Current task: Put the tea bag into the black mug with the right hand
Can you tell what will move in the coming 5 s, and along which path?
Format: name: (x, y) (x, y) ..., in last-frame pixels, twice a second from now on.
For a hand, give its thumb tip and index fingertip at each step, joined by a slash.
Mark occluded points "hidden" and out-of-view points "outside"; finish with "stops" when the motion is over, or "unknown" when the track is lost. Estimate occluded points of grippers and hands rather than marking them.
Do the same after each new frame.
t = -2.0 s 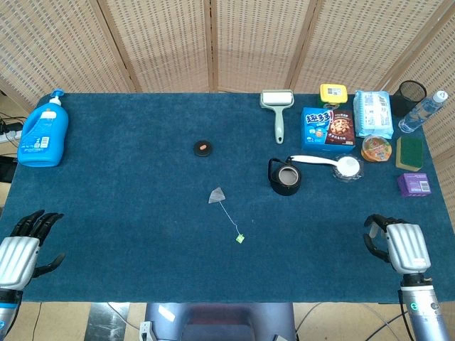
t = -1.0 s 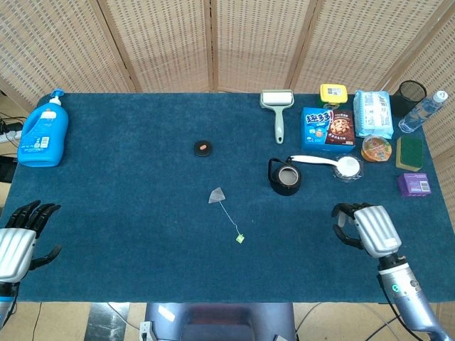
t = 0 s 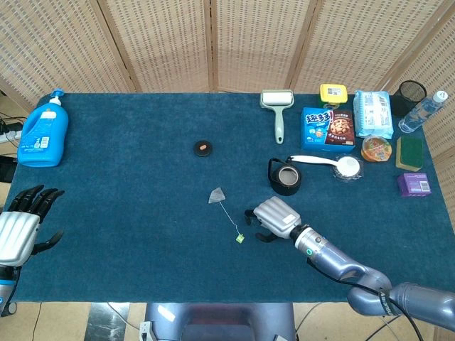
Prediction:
pyramid tea bag with string and green tag: (218, 198) (218, 198) (218, 198) (218, 198) (218, 198) (218, 198) (218, 198) (218, 198) (218, 198) (218, 200) (235, 206)
left hand: (62, 232)/(64, 192) (60, 232)/(63, 192) (58, 232)/(60, 193) (53, 233)/(53, 193) (50, 233)/(50, 193) (48, 233)/(47, 194) (47, 234)/(45, 194) (44, 235)/(42, 194) (46, 233)/(44, 194) (55, 236)/(54, 197) (63, 241)/(64, 202)
right hand: (256, 234)/(249, 223) (254, 238)/(247, 227) (250, 242)/(242, 232) (247, 242)/(241, 234) (243, 241)/(240, 234) (242, 241)/(238, 236) (239, 242)/(235, 237) (235, 243)/(232, 238) (237, 237)/(234, 232) (247, 222)/(244, 217) (260, 207)/(258, 200)

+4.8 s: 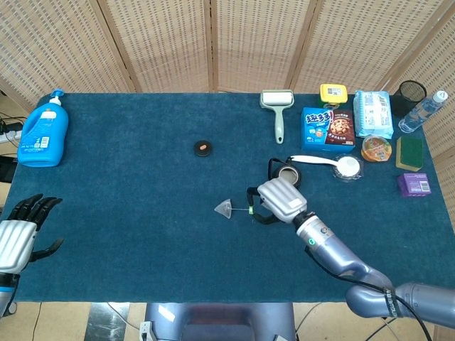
pyramid tea bag with string and green tag: (225, 209) (250, 201) (279, 195) (290, 180) (287, 172) (281, 170) (289, 174) stops
left hand: (62, 239)/(62, 200) (65, 244)/(66, 205) (65, 247)/(66, 208) (62, 249)/(62, 210) (58, 251)/(58, 212) (55, 252)/(53, 213) (54, 253)/(53, 214) (55, 254)/(53, 214) (58, 252)/(57, 213) stops
right hand: (253, 214)/(251, 207) (270, 197)/(268, 190) (285, 179)/(283, 171) (304, 160)/(304, 151) (310, 153)/(312, 144) (306, 153)/(308, 145) (304, 163)/(305, 154) (302, 168)/(304, 161) (316, 185)/(317, 178) (325, 195)/(321, 176) (319, 198)/(310, 169)

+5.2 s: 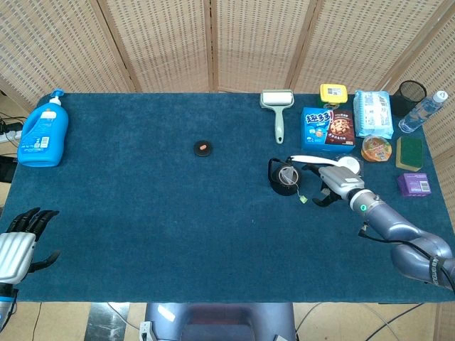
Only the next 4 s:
left hand: (59, 251)/(58, 212) (56, 252)/(55, 213) (55, 253)/(53, 214) (53, 254)/(51, 215) (53, 253)/(52, 214) (56, 250)/(54, 211) (60, 248)/(59, 209) (65, 255)/(63, 217) (69, 257)/(68, 218)
right hand: (313, 200)/(302, 168) (304, 202)/(291, 172) (301, 205)/(290, 175) (295, 206)/(286, 177) (301, 203)/(290, 173) (317, 194)/(308, 161) (338, 184)/(336, 147) (361, 216)/(364, 182) (372, 231)/(376, 198)

